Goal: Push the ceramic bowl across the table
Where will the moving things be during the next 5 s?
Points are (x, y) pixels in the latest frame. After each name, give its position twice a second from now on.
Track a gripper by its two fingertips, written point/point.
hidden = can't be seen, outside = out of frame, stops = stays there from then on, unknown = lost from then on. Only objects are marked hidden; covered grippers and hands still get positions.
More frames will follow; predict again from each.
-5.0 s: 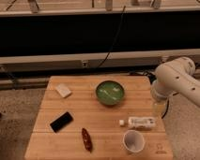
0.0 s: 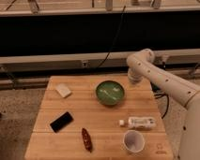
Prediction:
robot's right gripper: (129, 88)/(128, 86) (127, 88)/(127, 87) (122, 90)/(122, 88) (118, 92)/(118, 90) (114, 94)/(113, 92) (113, 95)/(112, 93) (111, 96)/(111, 94) (110, 97)/(109, 96) (109, 98)/(109, 97) (110, 99)/(109, 97) (112, 99)/(111, 98)

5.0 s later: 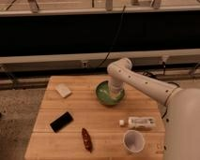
robot's right gripper: (112, 99)/(111, 98) (112, 99)/(111, 98) (113, 100)/(112, 99) (112, 100)/(111, 99) (113, 101)/(112, 100) (113, 101)/(112, 100) (113, 102)/(112, 101) (114, 102)/(112, 102) (113, 103)/(112, 102) (113, 103)/(111, 103) (110, 104)/(109, 103)

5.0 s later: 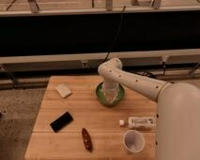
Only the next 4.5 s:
robot's right gripper: (110, 104)/(109, 103) (106, 104)/(104, 104) (101, 105)/(99, 105) (97, 105)/(95, 104) (95, 104)/(93, 103) (94, 103)/(92, 103) (90, 104)/(88, 103) (90, 105)/(88, 105) (89, 107)/(88, 107) (95, 101)/(94, 101)

